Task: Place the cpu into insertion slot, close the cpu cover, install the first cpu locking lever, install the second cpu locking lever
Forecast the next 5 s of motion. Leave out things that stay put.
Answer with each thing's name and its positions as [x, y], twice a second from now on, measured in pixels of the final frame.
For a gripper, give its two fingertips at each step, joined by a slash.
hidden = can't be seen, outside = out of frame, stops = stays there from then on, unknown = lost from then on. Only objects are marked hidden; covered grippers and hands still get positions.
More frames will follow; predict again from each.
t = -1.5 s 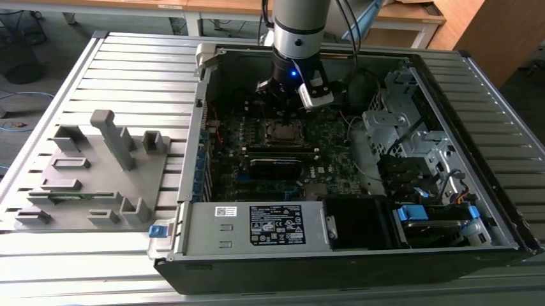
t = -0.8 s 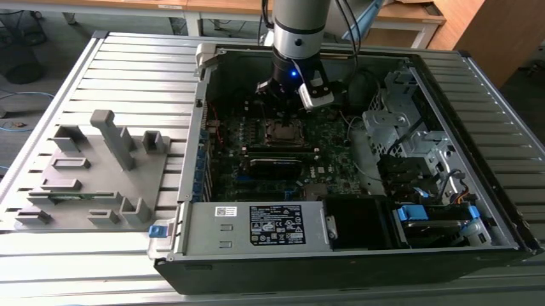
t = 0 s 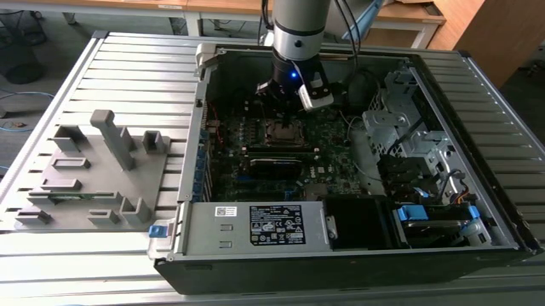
metal cpu locking lever: [269, 134] [269, 134] [269, 134] [269, 134] [272, 135] [275, 136] [281, 137] stops
gripper: [285, 126]/[285, 126] [284, 127]/[283, 127] [278, 128]/[278, 128] [274, 131]/[274, 131] [272, 131]/[271, 131] [270, 133]/[270, 133] [270, 134]/[270, 134] [270, 134]/[270, 134] [270, 132]/[270, 132] stops

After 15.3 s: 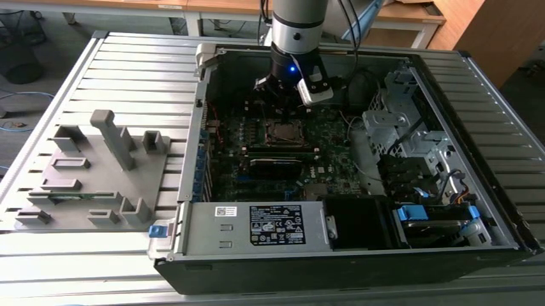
gripper: [284, 123]/[284, 122] [284, 123]/[283, 122] [280, 123]/[280, 123] [281, 121]/[280, 121] [281, 120]/[280, 120] [277, 120]/[277, 120] [271, 120]/[271, 120] [271, 118]/[270, 118] [271, 118]/[271, 118] [270, 117]/[269, 117] [263, 117]/[263, 117]

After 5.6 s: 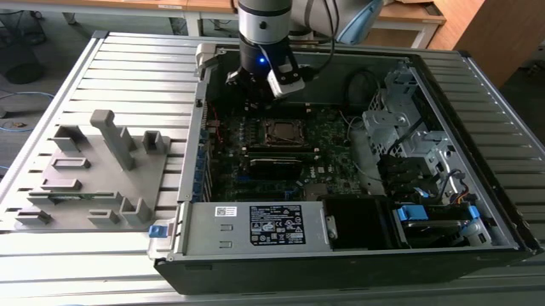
gripper: [261, 117]/[261, 117] [261, 117]/[261, 117] [261, 116]/[261, 116] [259, 116]/[259, 116] [257, 114]/[256, 114] [257, 112]/[256, 112] [257, 110]/[256, 110] [256, 107]/[256, 107] [254, 106]/[254, 106] [254, 101]/[253, 101] [253, 100]/[253, 100]

